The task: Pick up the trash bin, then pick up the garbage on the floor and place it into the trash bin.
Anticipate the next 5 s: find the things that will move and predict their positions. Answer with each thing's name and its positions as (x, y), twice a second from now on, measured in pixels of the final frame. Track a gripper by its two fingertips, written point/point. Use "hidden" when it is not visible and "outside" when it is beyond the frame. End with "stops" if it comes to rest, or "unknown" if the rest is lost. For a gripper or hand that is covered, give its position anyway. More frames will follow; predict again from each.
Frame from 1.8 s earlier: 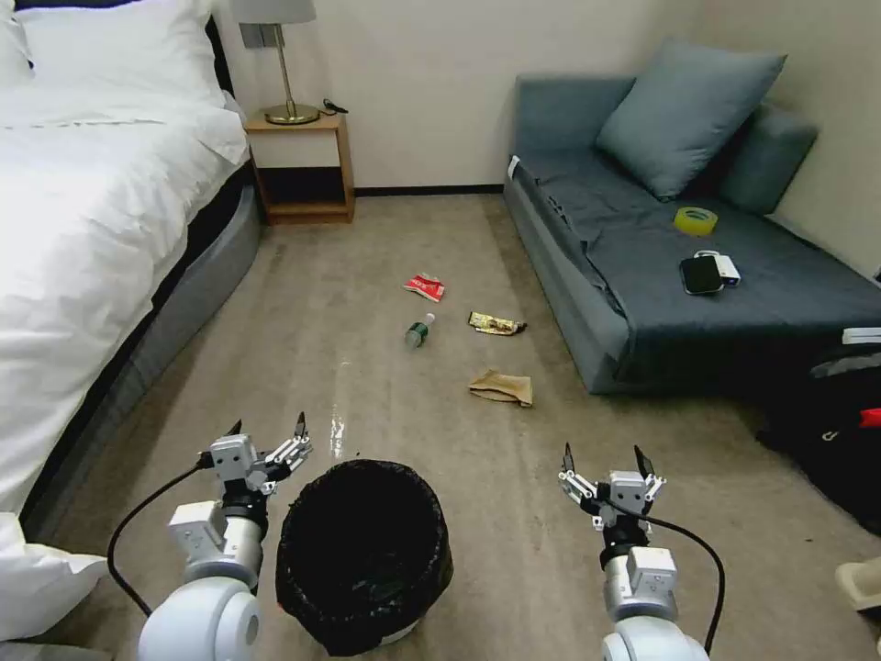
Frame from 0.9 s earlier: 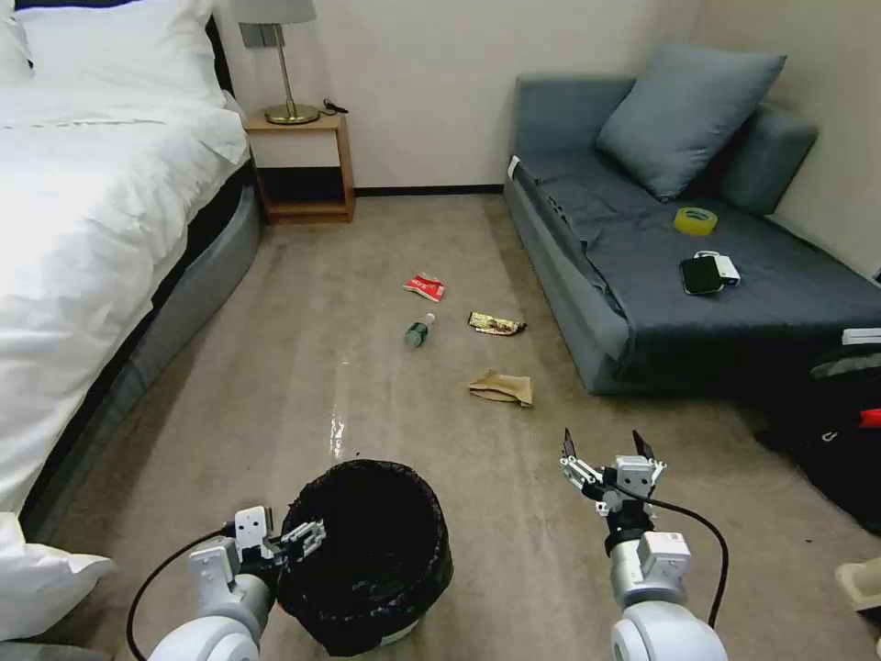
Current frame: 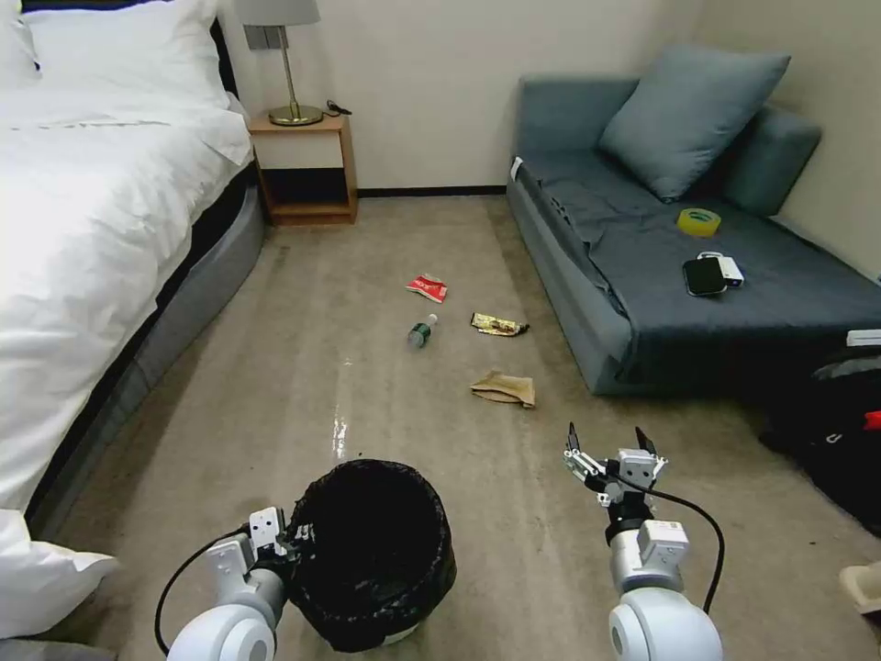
trash bin with black liner: (369, 555) (373, 554) (380, 525) (379, 504) (357, 497) (347, 493) (346, 492) (344, 487) stops
brown paper bag: (504, 390) (504, 390) (502, 389) (501, 388) (501, 388) (501, 388) (501, 388) (507, 409) (513, 448) (519, 487) (527, 532)
yellow snack wrapper: (500, 325) (500, 325) (498, 324) (497, 324) (497, 324) (497, 324) (497, 324) (500, 339) (504, 364) (509, 389) (515, 419)
robot's left gripper: (306, 532)/(316, 529) (311, 524)/(313, 523) (313, 497)/(315, 496) (311, 472)/(313, 472) (281, 469)/(283, 468) (276, 467)/(278, 466) (275, 467)/(277, 467) (272, 466)/(274, 465) (269, 466)/(272, 465) stops
robot's right gripper: (639, 434)/(573, 429) (640, 435)/(574, 429) (644, 434)/(578, 427) (647, 428)/(579, 425) (632, 431)/(563, 433) (622, 429)/(554, 434) (619, 430)/(551, 435) stops

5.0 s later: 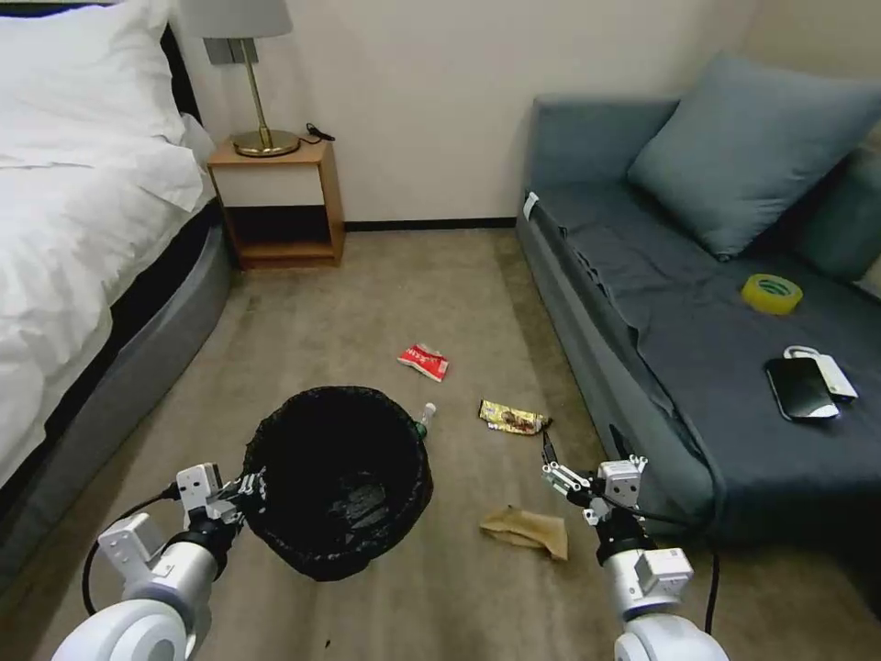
trash bin with black liner: (339, 483) (336, 475) (329, 473) (318, 473) (312, 473) (309, 475) (307, 476) (309, 476) (315, 476) (331, 479) (348, 481)
brown paper bag: (527, 532) (529, 542) (530, 547) (530, 547) (530, 547) (530, 547) (529, 545) (526, 534) (517, 488) (489, 394) (421, 356)
robot's left gripper: (265, 463)/(267, 462) (265, 456)/(268, 455) (259, 455)/(261, 454) (252, 454)/(254, 453) (242, 455)/(244, 454) (242, 461)/(244, 460) (238, 463)/(240, 462) (240, 461)/(242, 460) (247, 459)/(249, 458) (269, 459)/(271, 458) (282, 457)/(284, 457)
robot's right gripper: (613, 432)/(546, 437) (607, 428)/(545, 438) (586, 444)/(541, 466) (536, 474)/(506, 502) (548, 504)/(533, 540) (553, 516)/(540, 555) (554, 528)/(541, 567) (548, 532)/(540, 552) (537, 514)/(536, 515) (499, 388)/(499, 389) (414, 355)/(413, 355)

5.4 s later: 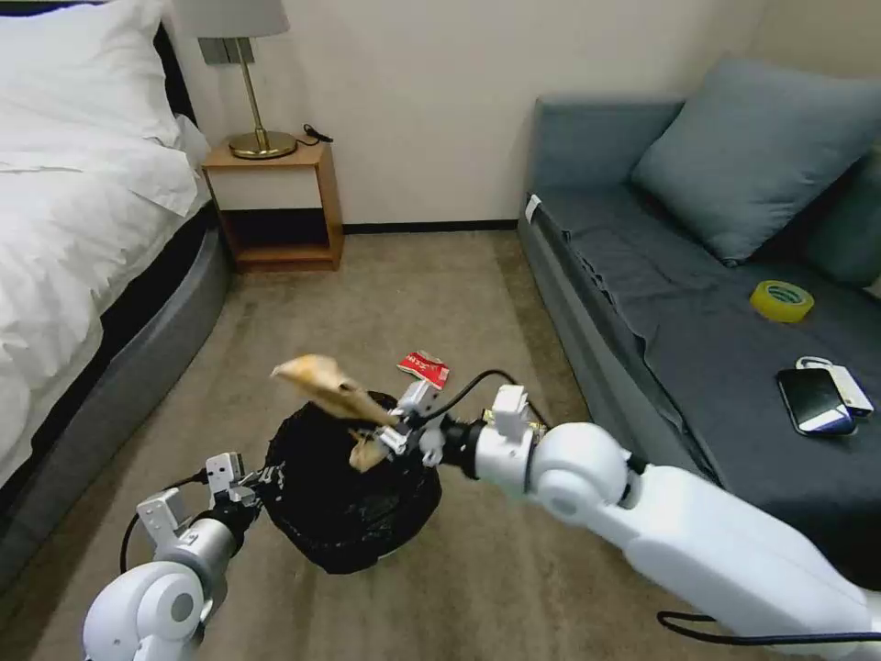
trash bin with black liner: (352, 482) (352, 482) (351, 479) (347, 478) (345, 478) (344, 479) (340, 475) (338, 473) (335, 471) (329, 468) (321, 464)
brown paper bag: (337, 402) (321, 438) (343, 468) (342, 486) (340, 490) (340, 491) (336, 489) (334, 487) (330, 484) (326, 482) (318, 478)
yellow snack wrapper: (518, 428) (518, 428) (518, 428) hidden hidden (518, 428) (518, 428) (517, 430) (518, 441) (521, 469) (529, 519)
robot's left gripper: (286, 459)/(288, 458) (286, 459)/(288, 458) (285, 456)/(287, 455) (279, 455)/(281, 455) (279, 459)/(281, 458) (277, 457)/(279, 457) (272, 454)/(274, 453) (270, 453)/(272, 453) (266, 450)/(268, 449) (260, 449)/(262, 449) (252, 446)/(254, 445)
robot's right gripper: (347, 428)/(347, 428) (340, 450)/(334, 458) (355, 439)/(331, 475) (420, 366)/(376, 406) (530, 369)/(474, 399) (567, 417)/(502, 437) (581, 432)/(513, 447) (572, 433)/(506, 450) (568, 434)/(503, 450) (564, 438)/(499, 455) (557, 443)/(494, 461)

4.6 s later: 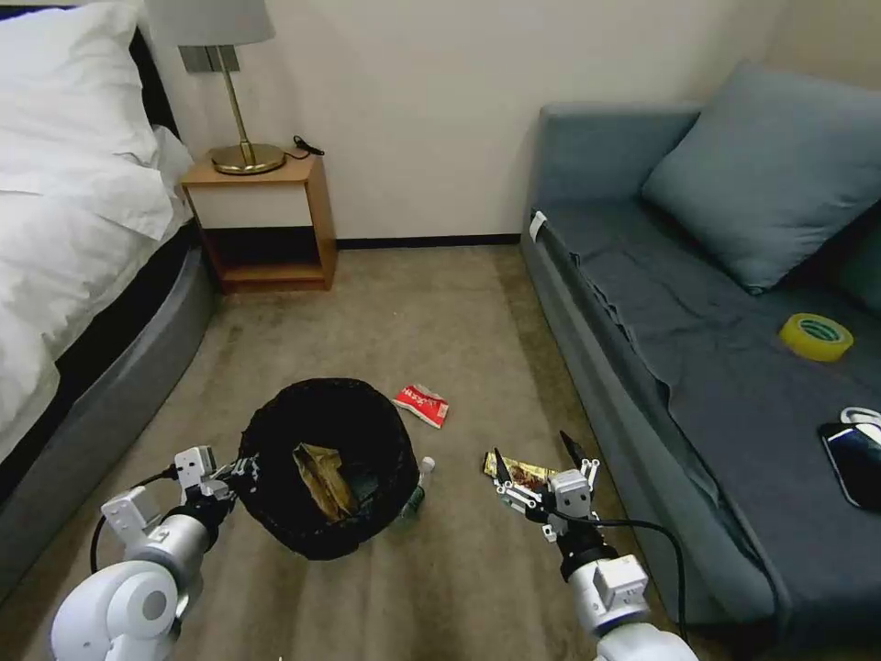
trash bin with black liner: (328, 468) (319, 463) (323, 462) (324, 461) (322, 460) (314, 459) (306, 460) (298, 460) stops
brown paper bag: (325, 482) (317, 476) (323, 475) (323, 473) (321, 472) (314, 472) (306, 472) (299, 471) stops
yellow snack wrapper: (522, 475) (531, 530) stops
robot's left gripper: (259, 449)/(261, 448) (251, 445)/(253, 444) (253, 442)/(255, 441) (258, 440)/(260, 439) (253, 444)/(255, 443) (243, 444)/(245, 443) (236, 446)/(239, 445) (228, 448)/(230, 447) (226, 445)/(228, 444) (226, 444)/(228, 443) (233, 442)/(235, 441)
robot's right gripper: (563, 439)/(499, 456) (555, 445)/(492, 462) (556, 441)/(504, 466) (539, 446)/(503, 477) (520, 479)/(495, 516) (528, 497)/(511, 535) (525, 503)/(511, 541) (516, 509)/(503, 547) (515, 511)/(501, 549) (512, 510)/(499, 542) (513, 507)/(500, 539)

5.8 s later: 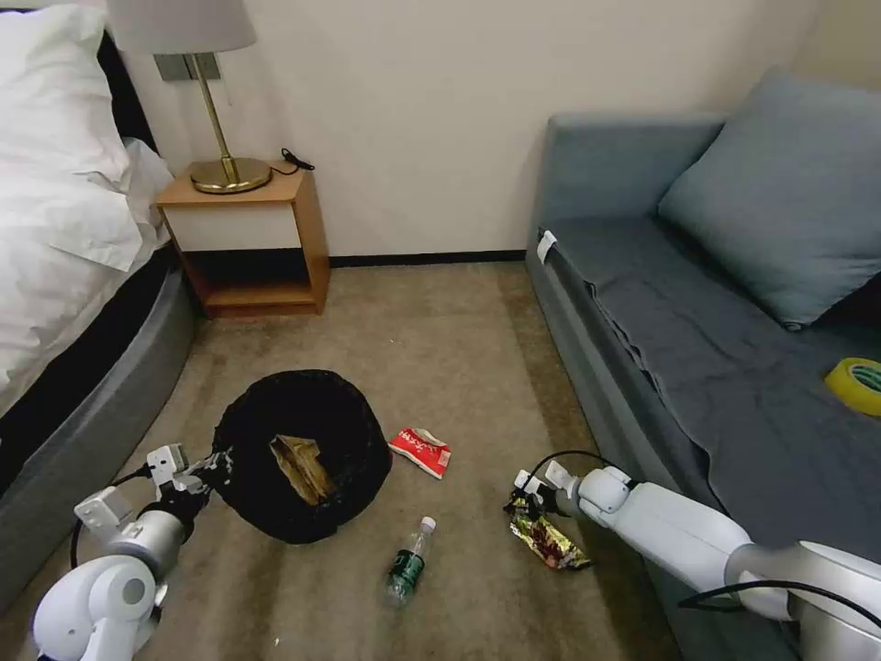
trash bin with black liner: (301, 456) (301, 454) (304, 454) (315, 454) (334, 454) (355, 453) (387, 454) (393, 458) (389, 461) (379, 464) (359, 465)
brown paper bag: (301, 468) (304, 467) (306, 467) (317, 465) (333, 465) (352, 464) (382, 465) (387, 469) (383, 472) (374, 475) (355, 476)
yellow snack wrapper: (546, 538) (533, 533) (552, 505) (531, 468) (509, 402) (481, 347) (429, 338) (405, 376) (389, 424) (375, 468) (357, 478)
robot's left gripper: (235, 443)/(237, 442) (235, 442)/(237, 441) (237, 441)/(239, 440) (250, 437)/(252, 436) (270, 436)/(272, 435) (290, 431)/(292, 430) (330, 428)/(332, 427) (331, 430)/(333, 429) (325, 437)/(327, 437) (320, 438)/(322, 438) (297, 441)/(299, 440)
robot's right gripper: (519, 495)/(511, 510) (518, 483)/(518, 483) (517, 460)/(517, 461) (507, 413)/(507, 413) (490, 359)/(490, 359) (464, 284)/(464, 284) (402, 261)/(402, 261) (363, 316)/(363, 316) (364, 367)/(364, 368) (377, 365)/(361, 389) (429, 324)/(388, 369)

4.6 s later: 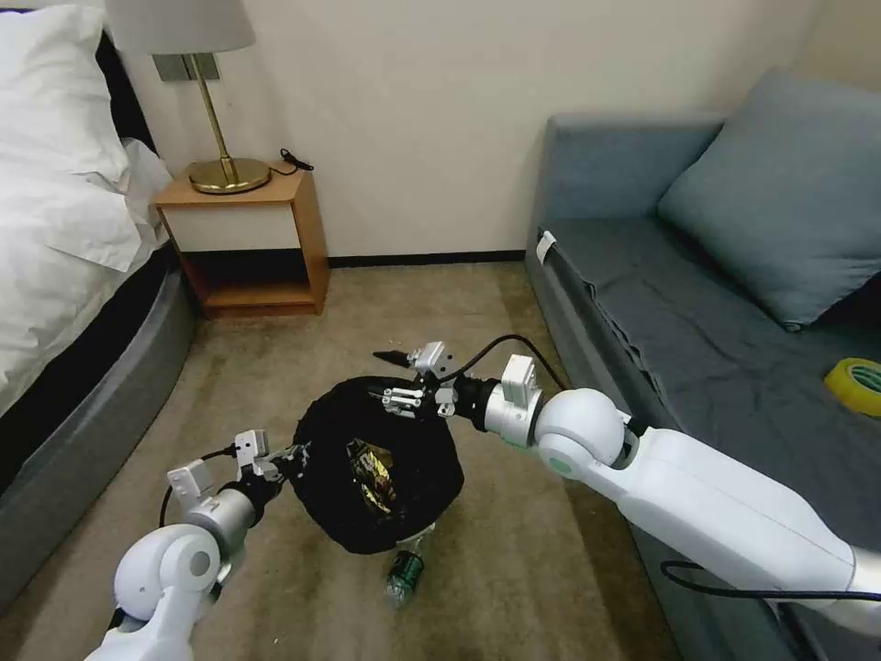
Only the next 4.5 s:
trash bin with black liner: (377, 464) (358, 466) (350, 468) (336, 467) (332, 466) (324, 465) (304, 462) (285, 462) (272, 466) (262, 470)
brown paper bag: (372, 475) (354, 477) (346, 479) (332, 478) (329, 477) (322, 476) (303, 473) (286, 473) (273, 477) (263, 481)
yellow snack wrapper: (372, 476) (355, 479) (347, 481) (334, 479) (330, 478) (323, 478) (303, 475) (286, 475) (274, 479) (264, 482)
robot's left gripper: (317, 438)/(319, 438) (294, 443)/(296, 443) (284, 446)/(286, 445) (271, 444)/(273, 443) (270, 445)/(272, 444) (260, 443)/(262, 443) (243, 442)/(245, 442) (215, 441)/(217, 440) (203, 449)/(205, 448) (191, 457)/(193, 456)
robot's right gripper: (381, 359)/(359, 390) (444, 320)/(401, 363) (510, 345)/(459, 378) (503, 360)/(452, 391) (505, 365)/(455, 396) (495, 398)/(446, 428) (470, 449)/(423, 472) (429, 491)/(381, 506) (437, 511)/(389, 523) (437, 535)/(388, 546)

